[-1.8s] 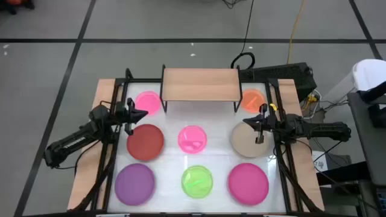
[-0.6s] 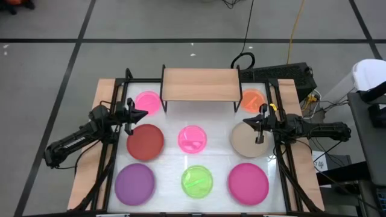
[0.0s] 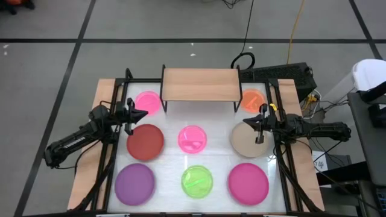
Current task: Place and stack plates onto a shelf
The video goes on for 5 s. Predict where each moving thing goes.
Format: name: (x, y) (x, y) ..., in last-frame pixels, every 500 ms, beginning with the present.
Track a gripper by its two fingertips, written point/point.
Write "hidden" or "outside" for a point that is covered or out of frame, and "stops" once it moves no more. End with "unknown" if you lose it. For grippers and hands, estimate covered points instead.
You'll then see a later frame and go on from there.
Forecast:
robot's right gripper: (242, 122)/(243, 121) (242, 122)/(242, 121) (242, 122)/(242, 121) (242, 122)/(242, 121) (242, 122)/(243, 121) (242, 122)/(242, 121) (242, 122)/(242, 121) (242, 122)/(243, 121) (242, 122)/(243, 121) (246, 116)/(246, 116) (258, 108)/(258, 108)

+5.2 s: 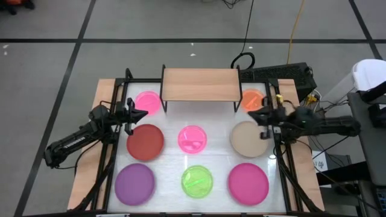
translucent pink plate: (192, 139) (192, 139) (192, 139) (192, 139) (192, 139) (192, 139) (195, 133) (189, 105) (184, 83) (181, 85) (181, 86)
robot's right gripper: (246, 113)/(246, 113) (213, 132)/(213, 131) (200, 147)/(199, 141) (201, 155)/(199, 147) (203, 149)/(202, 143) (204, 146)/(203, 143) (197, 144)/(197, 144) (183, 112)/(183, 112) (184, 92)/(184, 92) (180, 97)/(180, 97) (178, 99)/(178, 95)

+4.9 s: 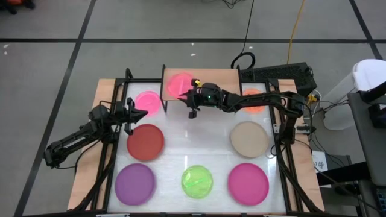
robot's left gripper: (148, 113)/(148, 113) (148, 113)/(148, 113) (148, 112)/(148, 112) (144, 108)/(144, 108) (137, 100)/(137, 100) (148, 105)/(149, 105) (153, 102)/(154, 102) (155, 108)/(155, 109) (153, 110)/(155, 114) (150, 110)/(153, 114) (151, 112)/(152, 113)
robot's right gripper: (178, 98)/(178, 95) (181, 107)/(181, 101) (199, 125)/(200, 120) (207, 121)/(208, 116) stops

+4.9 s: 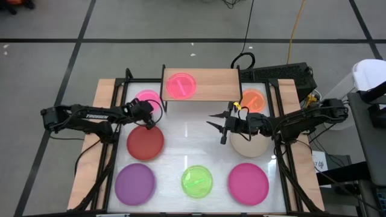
translucent pink plate: (147, 102) (147, 101) (158, 90) (169, 79) (179, 77) (181, 83) stops
robot's left gripper: (150, 111)/(152, 114) (153, 110)/(153, 110) (147, 90)/(147, 90) (162, 80)/(162, 80) (184, 89)/(184, 89) (182, 86)/(184, 92) (169, 89)/(173, 95) (164, 98)/(167, 104) stops
robot's right gripper: (207, 121)/(208, 116) (207, 121)/(208, 116) (207, 121)/(208, 116) (207, 121)/(208, 116) (209, 116)/(210, 111) (211, 116)/(213, 111) (230, 109)/(232, 104) (241, 119)/(243, 115) (249, 118)/(252, 114) (250, 114)/(252, 111) (251, 112)/(253, 109)

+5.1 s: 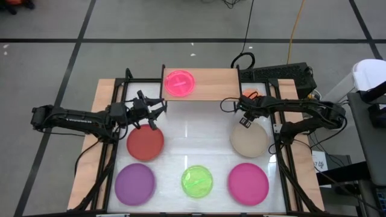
translucent orange plate: (252, 101) (255, 100) (257, 100) (246, 86) (234, 72) (221, 63) (202, 71) (183, 79) (179, 83) stops
robot's left gripper: (165, 99)/(168, 106) (165, 99)/(168, 106) (165, 99)/(168, 106) (165, 99)/(168, 106) (165, 99)/(168, 106) (165, 99)/(168, 105) (149, 94)/(153, 101) (149, 96)/(152, 103) (149, 96)/(152, 103) (159, 105)/(161, 113) (179, 125)/(179, 132)
robot's right gripper: (250, 113)/(253, 110) (251, 115)/(253, 113) (251, 110)/(251, 110) (250, 95)/(250, 95) (243, 76)/(243, 76) (216, 72)/(216, 72) (184, 79)/(184, 79) (176, 88)/(176, 88) (176, 91)/(177, 88) (187, 97)/(188, 91) (198, 124)/(198, 118)

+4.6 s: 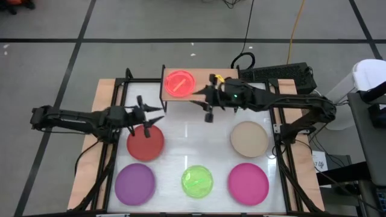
translucent green plate: (197, 181) (197, 181) (197, 181) (197, 181) (197, 181) (197, 181) (197, 181) (197, 182) (194, 183) (193, 145) (193, 106)
robot's left gripper: (163, 109)/(165, 117) (183, 131)/(181, 138) (185, 161)/(181, 164) (191, 155)/(190, 162) (189, 159)/(190, 164) (184, 155)/(186, 160) (188, 164)/(190, 169) (189, 168)/(190, 172) (190, 168)/(190, 168) (191, 141)/(191, 141) (182, 93)/(182, 93)
robot's right gripper: (191, 101)/(192, 95) (200, 124)/(201, 118) (217, 116)/(218, 111) (220, 116)/(221, 110) stops

